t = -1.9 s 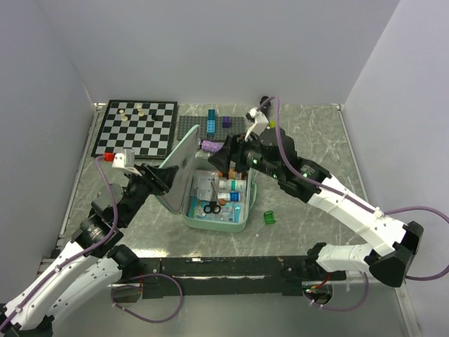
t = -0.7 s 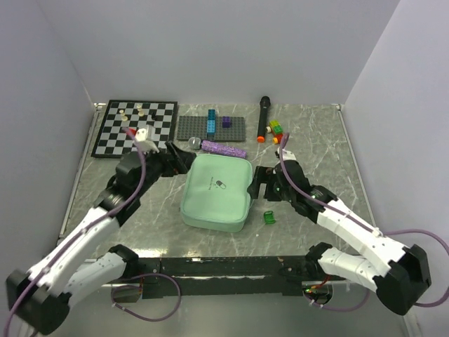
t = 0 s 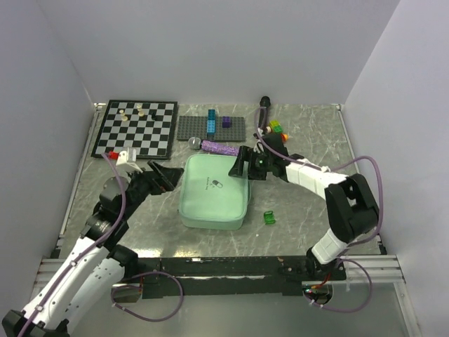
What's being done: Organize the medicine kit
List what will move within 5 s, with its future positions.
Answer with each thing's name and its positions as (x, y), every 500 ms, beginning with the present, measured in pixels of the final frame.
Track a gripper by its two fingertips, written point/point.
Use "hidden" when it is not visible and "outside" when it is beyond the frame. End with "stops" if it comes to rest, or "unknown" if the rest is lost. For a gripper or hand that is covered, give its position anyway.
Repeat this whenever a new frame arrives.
mint green medicine kit case: (215, 192) (209, 191) (208, 191) (208, 191) (208, 190) (207, 186) (204, 180) (204, 180) (206, 183) (211, 189) (211, 188)
robot's left gripper: (165, 171)/(182, 169) (160, 173)/(179, 168) (166, 153)/(183, 144) (180, 143)/(192, 137) (187, 153)/(194, 150) (183, 161)/(186, 159) (170, 179)/(175, 176) (166, 152)/(173, 147) (174, 160)/(179, 157) (172, 184)/(176, 181) (164, 187)/(171, 182)
robot's right gripper: (229, 174)/(244, 177) (227, 159)/(245, 160) (237, 208)/(253, 205) (233, 228)/(241, 225) (230, 219)/(238, 218) (236, 209)/(245, 210) (239, 189)/(249, 191) (234, 211)/(248, 213) (218, 196)/(231, 202) (230, 188)/(245, 195) (234, 176)/(251, 180)

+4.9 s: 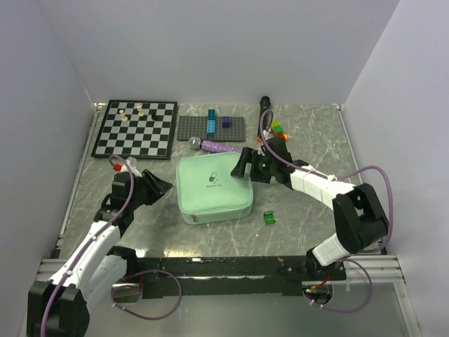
mint green medicine kit case: (215, 188) (202, 188) (192, 188) stops
robot's left gripper: (165, 190)/(171, 185) (153, 181)/(162, 173) (144, 167)/(155, 158) (151, 179)/(161, 170) (149, 177)/(159, 168) (152, 173)/(161, 164) (175, 169)/(183, 162) (179, 175)/(187, 168) (179, 175)/(187, 168) (178, 178)/(186, 172) (178, 178)/(186, 172)
robot's right gripper: (232, 174)/(249, 178) (222, 192)/(239, 196) (213, 192)/(230, 196) (214, 172)/(230, 175) (225, 166)/(244, 166) (221, 211)/(242, 201) (210, 216)/(233, 208) (233, 217)/(253, 212) (221, 220)/(240, 210) (216, 219)/(231, 209) (216, 215)/(226, 209)

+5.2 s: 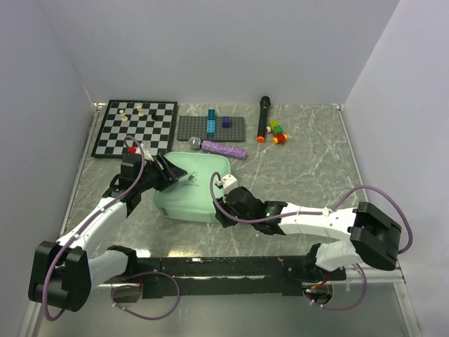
robot's left gripper: (178, 179)/(186, 172) (177, 179)/(186, 173) (177, 179)/(186, 173) (177, 180)/(185, 174) (176, 181)/(184, 175) (164, 192)/(175, 183) (167, 203)/(177, 192) (172, 192)/(181, 182) (179, 164)/(189, 156) (170, 183)/(182, 175) (170, 182)/(182, 175)
robot's right gripper: (217, 216)/(226, 209) (218, 221)/(229, 212) (220, 218)/(226, 214) (224, 217)/(224, 216) (227, 214)/(227, 214) (221, 223)/(221, 223) (210, 224)/(210, 224) (220, 222)/(220, 222) (221, 222)/(221, 222) (220, 222)/(222, 220) (213, 222)/(223, 212)

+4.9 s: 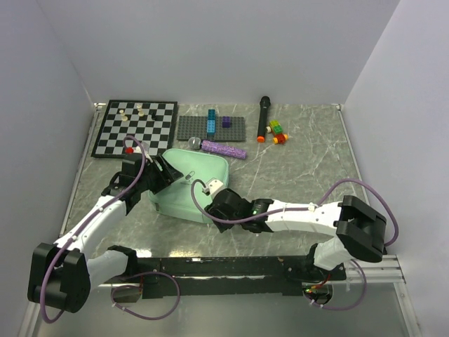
mint green medicine kit case: (189, 186) (189, 186) (189, 184) (188, 183) (189, 181) (192, 179) (197, 176) (201, 177) (203, 178) stops
robot's left gripper: (170, 182)/(182, 175) (170, 182)/(182, 175) (169, 184)/(181, 177) (166, 196)/(176, 186) (171, 208)/(182, 196) (177, 195)/(178, 194) (172, 185)/(172, 185) (171, 183)/(171, 183) (169, 167)/(170, 166) (159, 174)/(174, 165) (172, 189)/(175, 187)
robot's right gripper: (215, 221)/(223, 214) (213, 217)/(222, 209) (216, 215)/(216, 215) (216, 213)/(216, 213) (213, 214)/(213, 214) (208, 214)/(208, 214) (230, 202)/(230, 202) (238, 187)/(238, 187) (225, 211)/(225, 211) stops

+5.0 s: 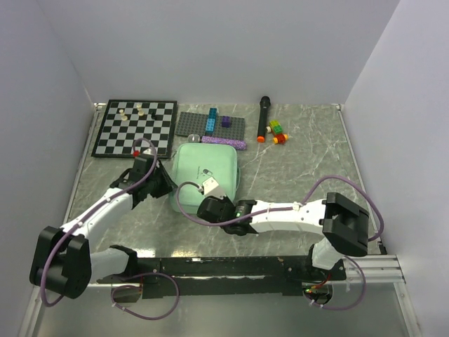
mint green medicine kit case: (203, 179) (202, 178) (200, 177) (197, 177) (198, 177) (198, 178) (201, 178) (205, 177) (206, 178) (206, 183) (207, 187)
robot's left gripper: (172, 190)/(176, 188) (178, 185)/(179, 185) (167, 179)/(168, 179) (140, 178)/(156, 165) (177, 207)/(193, 194) (180, 205)/(193, 193) (180, 195)/(182, 193) (181, 190)/(181, 190) (179, 188)/(179, 188) (169, 173)/(169, 173) (141, 172)/(156, 156)
robot's right gripper: (225, 212)/(225, 212) (242, 200)/(242, 200) (227, 205)/(227, 205) (220, 212)/(220, 212) (220, 211)/(220, 211) (220, 212)/(220, 212) (217, 212)/(217, 212) (227, 205)/(227, 205) (252, 178)/(252, 178) (245, 191)/(245, 191) (243, 212)/(243, 212)

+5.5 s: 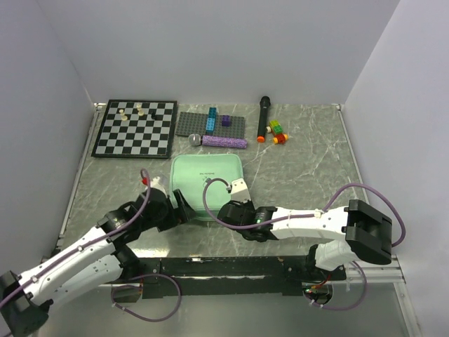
mint green medicine kit case: (207, 187) (208, 187) (212, 179) (216, 177) (218, 176) (216, 176) (210, 178) (203, 177) stops
robot's left gripper: (178, 221)/(196, 213) (186, 225)/(208, 220) (177, 215)/(195, 203) (178, 204)/(191, 193) (193, 206)/(200, 200) (197, 201)/(197, 201) (180, 199)/(180, 199) (173, 194)/(173, 194) (161, 199)/(173, 188) (170, 198)/(173, 195) (170, 194)/(170, 194)
robot's right gripper: (243, 212)/(243, 212) (243, 212)/(243, 212) (233, 214)/(233, 214) (227, 214)/(227, 214) (228, 214)/(228, 214) (230, 214)/(230, 214) (251, 194)/(251, 194) (245, 188)/(245, 188) (238, 208)/(238, 208) (238, 208)/(238, 208) (244, 202)/(244, 202)

